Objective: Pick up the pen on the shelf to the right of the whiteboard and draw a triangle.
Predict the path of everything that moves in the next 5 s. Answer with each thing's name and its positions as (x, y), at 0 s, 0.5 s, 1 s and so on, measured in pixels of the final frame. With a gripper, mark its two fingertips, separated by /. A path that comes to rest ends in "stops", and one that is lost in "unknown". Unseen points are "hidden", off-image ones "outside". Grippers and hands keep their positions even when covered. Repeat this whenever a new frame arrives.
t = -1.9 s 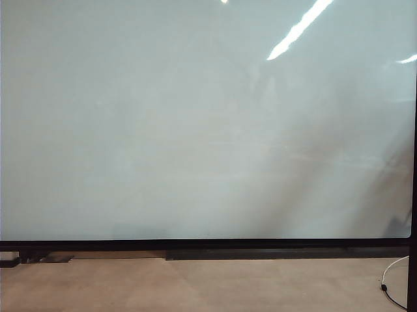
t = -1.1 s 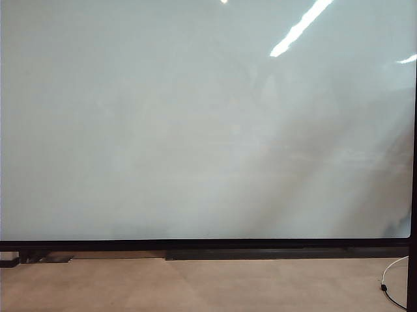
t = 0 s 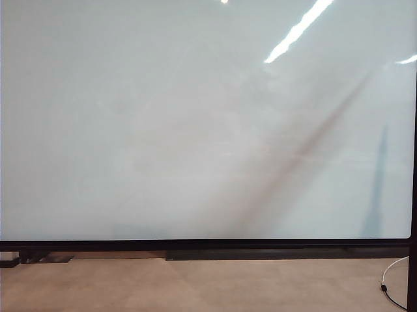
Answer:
white marker pen: hidden (296, 32) (219, 41) (221, 27) (220, 29) (204, 52) (188, 66) (184, 77) (175, 103) (170, 102) (156, 114)
robot's right gripper: outside (319, 11)/(324, 11) (224, 28)/(228, 28) (235, 14)/(239, 14) (233, 13)/(237, 13) (218, 52)/(222, 52) (204, 67)/(208, 67) (200, 77)/(204, 78) (189, 102)/(193, 102) (186, 99)/(190, 99) (173, 116)/(177, 116)

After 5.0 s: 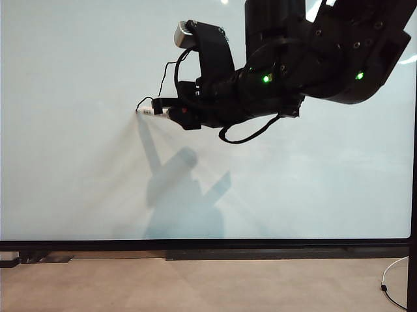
white marker pen: (156, 112) (151, 132) (135, 146) (131, 151) (133, 155) (144, 157) (160, 157) (179, 155) (195, 154) (207, 152) (222, 154)
robot's right gripper: (173, 114)/(177, 114) (170, 134)/(174, 133) (154, 149)/(158, 149) (150, 156)/(154, 156) (152, 159)/(156, 159) (158, 161)/(162, 161) (180, 160)/(184, 159) (202, 158)/(205, 158) (220, 156)/(224, 156) (230, 154)/(234, 153) (246, 156)/(250, 156)

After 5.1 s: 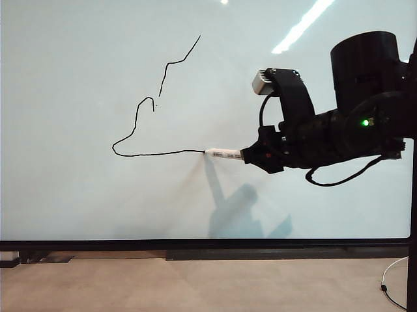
white marker pen: (227, 154) (246, 152) (272, 153) (295, 154) (315, 154) (330, 152) (262, 80) (235, 44) (224, 39) (222, 41) (225, 49)
robot's right gripper: (250, 157)/(254, 156) (271, 153)/(275, 152) (295, 156)/(298, 156) (329, 159)/(333, 158) (336, 159)/(340, 159) (351, 157)/(355, 156) (281, 81)/(285, 81) (256, 44)/(260, 44) (242, 42)/(246, 42) (242, 42)/(245, 42) (246, 53)/(250, 53)

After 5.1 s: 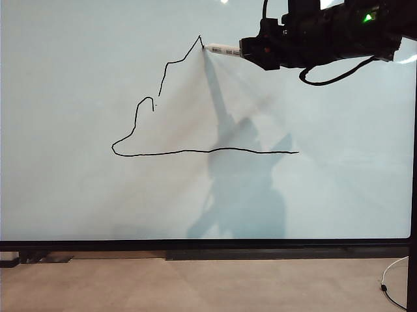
white marker pen: (225, 50) (228, 53) (237, 60) (248, 70) (262, 85) (279, 99) (291, 113) (298, 124) (315, 131) (324, 143) (324, 160)
robot's right gripper: (247, 53)/(250, 53) (250, 57)/(253, 57) (256, 63)/(259, 63) (269, 73)/(272, 72) (282, 89)/(286, 89) (297, 99)/(300, 99) (314, 114)/(318, 113) (314, 131)/(318, 130) (347, 140)/(351, 140) (344, 150)/(348, 149) (354, 164)/(358, 163)

